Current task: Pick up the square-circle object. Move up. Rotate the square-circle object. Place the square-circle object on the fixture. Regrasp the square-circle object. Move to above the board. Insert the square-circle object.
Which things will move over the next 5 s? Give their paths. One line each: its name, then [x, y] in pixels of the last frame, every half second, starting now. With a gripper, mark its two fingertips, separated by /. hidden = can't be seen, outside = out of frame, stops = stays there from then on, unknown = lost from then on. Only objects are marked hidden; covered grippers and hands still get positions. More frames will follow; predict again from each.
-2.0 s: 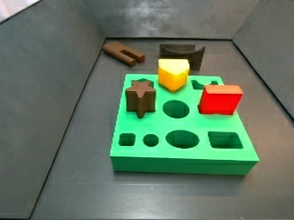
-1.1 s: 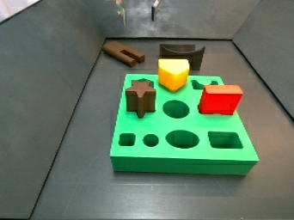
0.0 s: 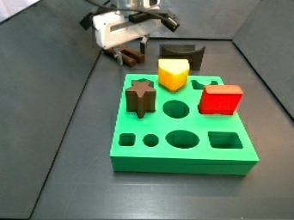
brown two-pronged square-circle block: [123, 53] [122, 53] [120, 53] [119, 48] [121, 36] [122, 23] [125, 22] [130, 21] [135, 22] [140, 23] [144, 24]
gripper: [143, 55]/[123, 64] [138, 60]/[129, 64] [137, 60]/[128, 64] [135, 59]/[126, 63] [135, 48]/[125, 52] [137, 30]/[127, 34] [137, 29]/[126, 31] [138, 30]/[126, 31] [137, 31]/[126, 30] [136, 32]/[127, 29] [135, 32]/[129, 29]

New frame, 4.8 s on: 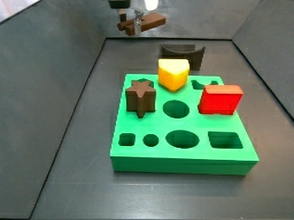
brown two-pronged square-circle block: [142, 23] [146, 25] [147, 28] [147, 30] [146, 32] [142, 35] [135, 36] [130, 37] [131, 45] [132, 54] [133, 62]
gripper: [136, 32]/[128, 29] [134, 33]/[130, 29] [132, 33]/[132, 28] [130, 33]/[134, 28] [128, 33]/[135, 29] [127, 32]/[137, 29] [126, 31]/[138, 30] [126, 31]/[138, 30] [126, 43]/[137, 43] [127, 54]/[137, 53] [121, 53]/[145, 51]

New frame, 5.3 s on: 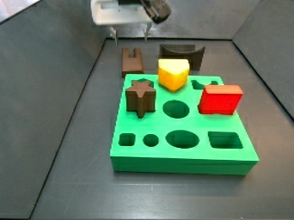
gripper: [120, 44]/[145, 43] [119, 30]/[145, 28] [119, 32]/[144, 28] [121, 34]/[142, 27] [124, 35]/[138, 26] [128, 36]/[134, 26] [133, 36]/[130, 26] [138, 35]/[126, 26] [141, 34]/[122, 28] [144, 32]/[120, 29] [145, 30]/[118, 31]

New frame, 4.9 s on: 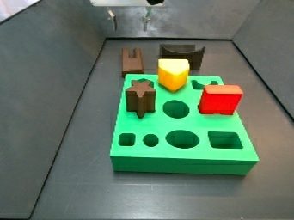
brown two-pronged square-circle block: [133, 62] [133, 62] [133, 62] [130, 63] [129, 59] [128, 46] [127, 30] [126, 11] [130, 2] [147, 2] [163, 1]
gripper: [145, 30]/[119, 30] [144, 34]/[118, 34] [144, 47]/[119, 47] [144, 56]/[120, 56] [138, 54]/[127, 54] [138, 40]/[126, 41] [138, 27]/[126, 27] [137, 9]/[125, 10] outside outside outside

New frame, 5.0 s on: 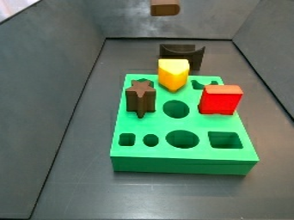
brown two-pronged square-circle block: [163, 1] [175, 1] [185, 0] [188, 2] [188, 7] [186, 25] [183, 47] stops
gripper: outside outside [188, 2]/[174, 3] [191, 3]/[177, 3] [188, 17]/[176, 17] [186, 41]/[174, 40] [186, 56]/[175, 56] [194, 55]/[169, 55] [198, 36]/[171, 37] [192, 27]/[164, 27] [176, 27]/[148, 27]

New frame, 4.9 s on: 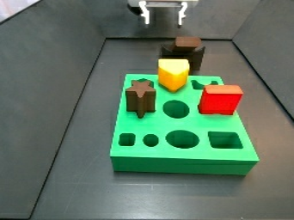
brown two-pronged square-circle block: [184, 49] [184, 49] [184, 49] [184, 49] [184, 49] [184, 49] [184, 49] [184, 49] [184, 49] [184, 49] [185, 39]
gripper: [179, 27]/[151, 27] [162, 29]/[133, 29] [158, 44]/[131, 38] [155, 52]/[132, 41] [151, 54]/[138, 37] [149, 54]/[144, 33] [149, 54]/[149, 31] [162, 55]/[162, 31] [174, 55]/[173, 31] [183, 55]/[182, 31] [189, 55]/[187, 31]

